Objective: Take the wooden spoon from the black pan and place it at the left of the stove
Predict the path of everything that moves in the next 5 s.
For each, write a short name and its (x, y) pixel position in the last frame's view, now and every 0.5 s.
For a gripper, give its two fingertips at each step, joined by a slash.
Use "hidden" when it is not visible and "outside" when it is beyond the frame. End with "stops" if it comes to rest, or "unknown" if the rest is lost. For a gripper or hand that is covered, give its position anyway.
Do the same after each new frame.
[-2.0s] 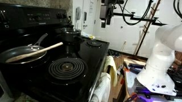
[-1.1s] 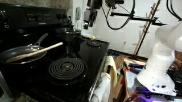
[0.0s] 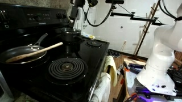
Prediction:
wooden slotted spoon: (34, 53) (34, 53) (34, 53) (34, 53) (34, 53) (34, 53) (34, 53) (33, 52) (32, 48) (34, 41) (46, 43)
black two-finger gripper: (70, 27)/(73, 25) (68, 29)/(67, 27) (66, 29)/(62, 28) (63, 32)/(58, 31) (62, 38)/(55, 36) (60, 43)/(53, 41) (60, 46)/(54, 44) (56, 46)/(54, 44) (55, 42)/(53, 40) (60, 36)/(58, 34) (71, 35)/(70, 32)

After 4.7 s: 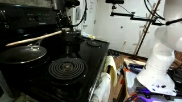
wooden slotted spoon: (37, 38) (52, 48) (50, 68) (54, 77) (56, 77) (48, 83) (39, 94) (38, 97) (39, 99) (40, 100) hidden
black two-finger gripper: (64, 32)/(62, 30) (78, 37)/(75, 35) (83, 50)/(80, 48) (88, 55)/(84, 53) (87, 54)/(84, 51) (77, 57)/(74, 55) (65, 68)/(61, 66) (59, 79)/(54, 76) (55, 88)/(49, 85) (54, 93)/(47, 90) (48, 100)/(39, 99)

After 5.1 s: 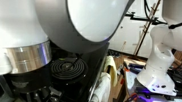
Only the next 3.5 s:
black two-finger gripper: (47, 101)/(37, 101) outside outside outside (40, 101)/(14, 100) (60, 96)/(37, 87) (78, 78)/(65, 69) (74, 64)/(70, 57)

